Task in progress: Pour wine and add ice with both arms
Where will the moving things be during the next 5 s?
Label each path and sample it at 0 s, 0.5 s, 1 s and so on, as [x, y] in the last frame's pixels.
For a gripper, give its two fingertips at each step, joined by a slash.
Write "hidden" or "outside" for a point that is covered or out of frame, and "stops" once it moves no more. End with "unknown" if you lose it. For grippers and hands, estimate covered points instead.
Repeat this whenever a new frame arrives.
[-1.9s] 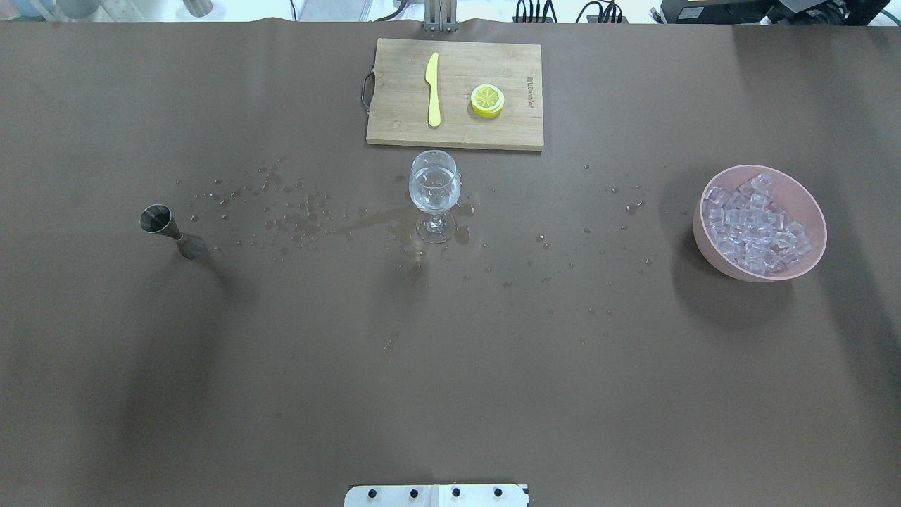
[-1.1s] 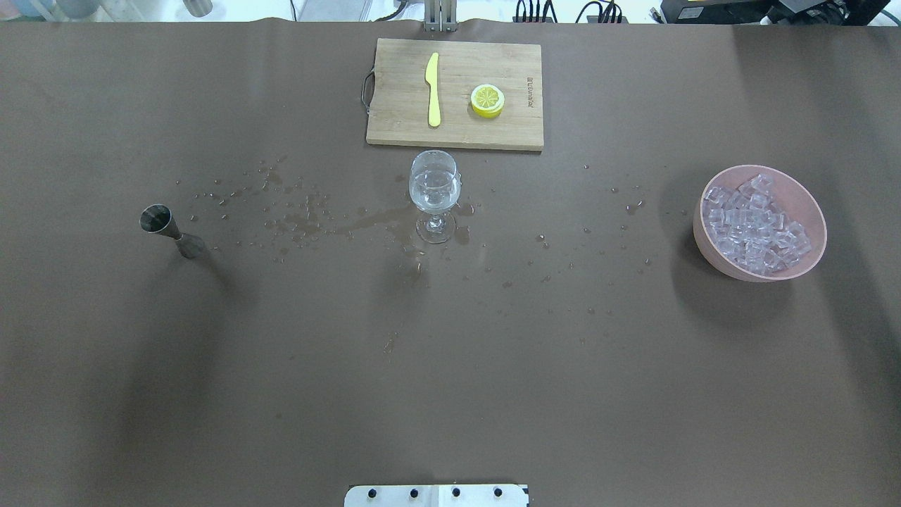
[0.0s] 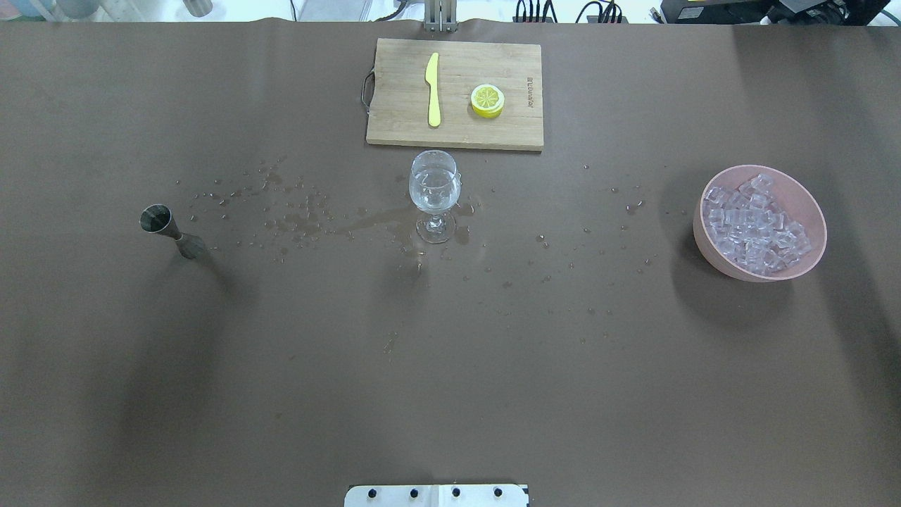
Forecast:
robot's left gripper: outside outside outside outside outside outside outside [3, 182]/[66, 185] [86, 228]/[149, 222] [141, 264]/[201, 253] [138, 263]/[196, 249]

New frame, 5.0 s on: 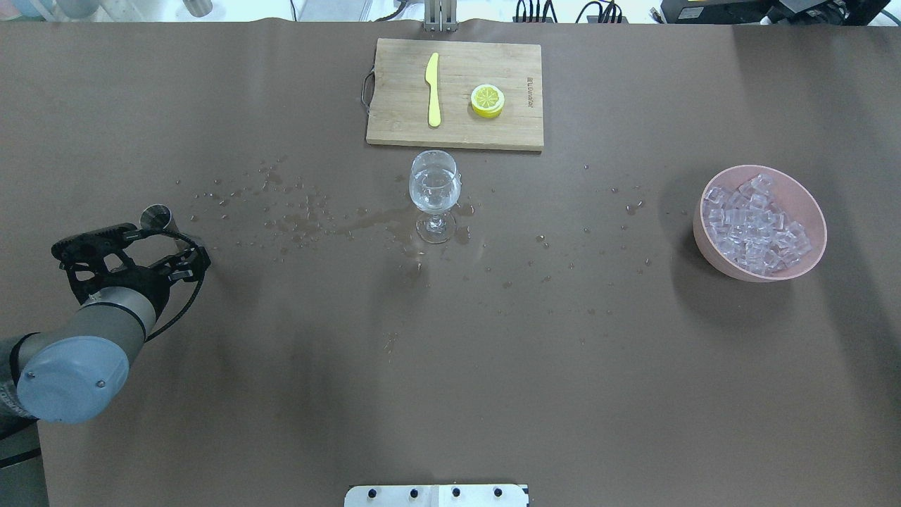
steel jigger: [173, 232] [173, 232] [173, 232] [173, 232] [173, 232] [173, 232] [173, 232] [173, 232] [173, 232] [169, 225] [160, 200]
robot's left gripper: [137, 262]/[195, 248] [141, 261]/[197, 246] [147, 252]/[203, 238] [151, 248]/[206, 235] [155, 247]/[208, 234] [161, 241]/[202, 231] [153, 232]/[195, 221] [155, 228]/[189, 219] [162, 228]/[192, 220] [169, 221]/[181, 218] [161, 193]/[173, 189]

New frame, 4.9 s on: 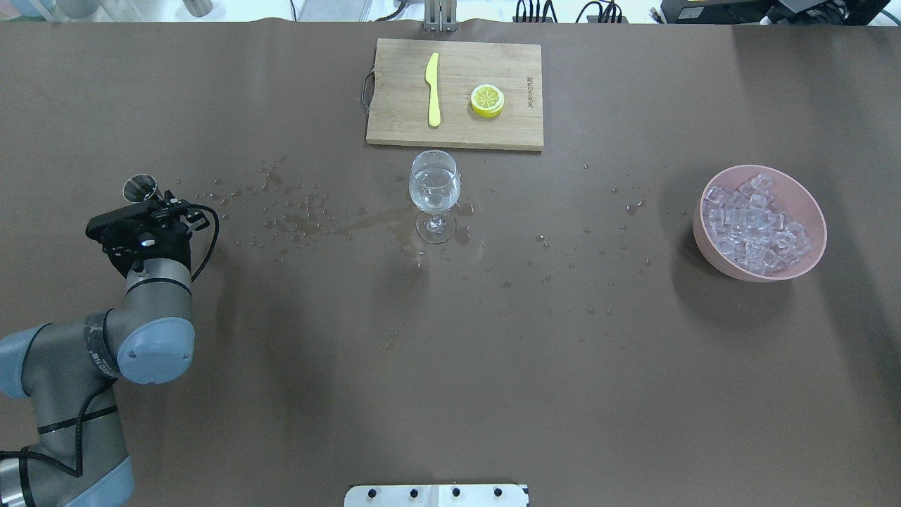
steel jigger: [156, 206] [173, 180] [201, 154] [241, 114] [298, 124] [357, 152] [376, 158] [391, 159] [395, 157] stops
robot's left gripper: [159, 200]/[172, 196] [179, 167]/[193, 164] [223, 141]/[237, 138] [244, 106]/[259, 105] [320, 136]/[335, 137] [360, 166]/[373, 172] [377, 180]/[389, 188] [371, 174]/[383, 184] [369, 173]/[380, 184] [378, 160]/[388, 172] [367, 154]/[375, 167]

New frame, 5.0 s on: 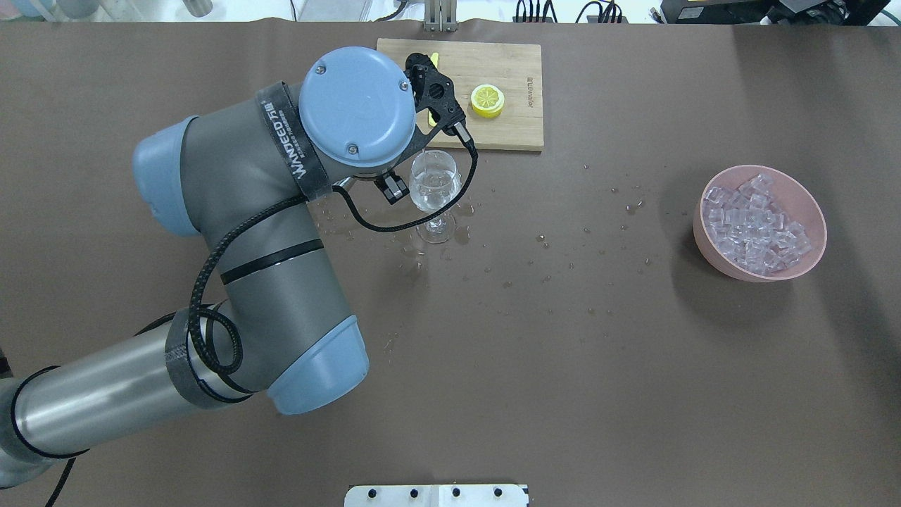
steel jigger: [401, 154] [402, 152] [407, 152] hidden hidden hidden hidden hidden hidden [210, 85] [153, 95]
robot's left gripper: [366, 154]/[375, 167] [359, 150]/[367, 163] [350, 137]/[358, 151] [361, 147]/[368, 161] [360, 145]/[364, 160] [367, 132]/[370, 148] [368, 130]/[371, 145] [338, 111]/[343, 127] [286, 89]/[297, 103] [215, 62]/[229, 74] [163, 87]/[178, 95]

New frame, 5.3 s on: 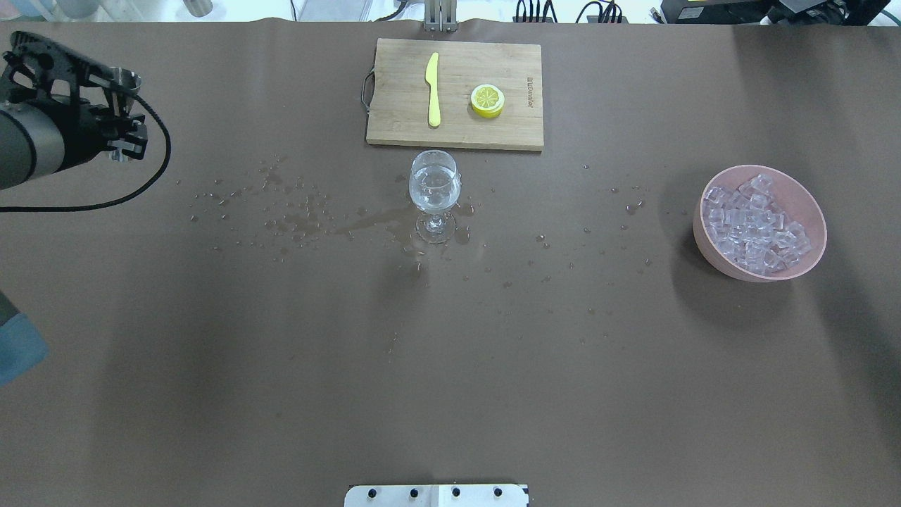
steel jigger: [118, 101] [64, 140] [80, 172] [121, 193] [146, 212] [172, 231] [176, 237] [179, 238] stops
robot's left gripper: [130, 113]/[144, 119] [74, 144]/[88, 147] [87, 168]/[100, 168] [126, 184]/[139, 184] [149, 206]/[162, 206] [179, 222]/[191, 222] [181, 225]/[193, 224] [180, 225]/[193, 225] [160, 230]/[204, 229] [157, 233]/[210, 231] [161, 255]/[214, 256]

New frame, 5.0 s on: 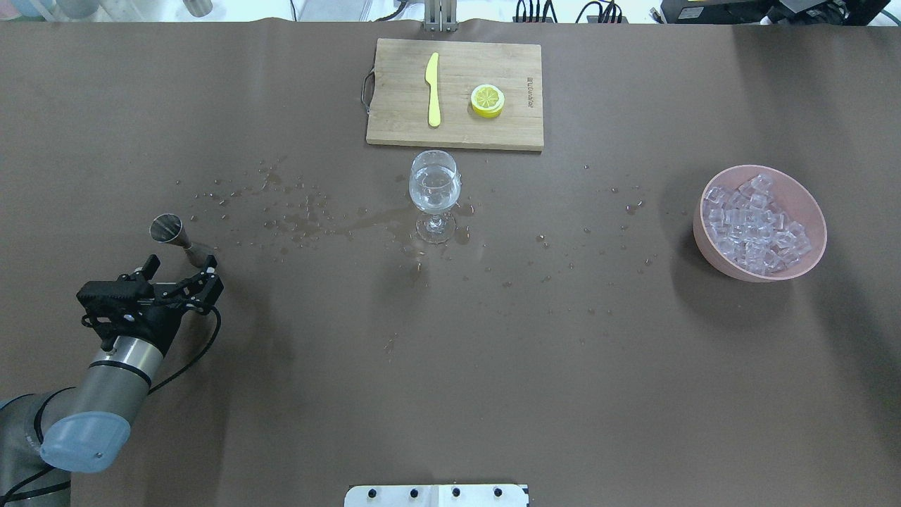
robot's left gripper: [160, 257]/[213, 258] [151, 285]/[204, 289] [138, 297]/[192, 303] [121, 301]/[176, 309] [114, 284]/[178, 293] [117, 199]/[192, 213] [72, 110]/[149, 145] [0, 44]/[71, 85] outside/[45, 60] outside/[36, 57] outside/[36, 56]
robot's right gripper: outside outside outside outside outside outside [872, 160]/outside [810, 163]/[865, 152] [773, 187]/[826, 168] [751, 207]/[799, 187] [741, 209]/[784, 186]

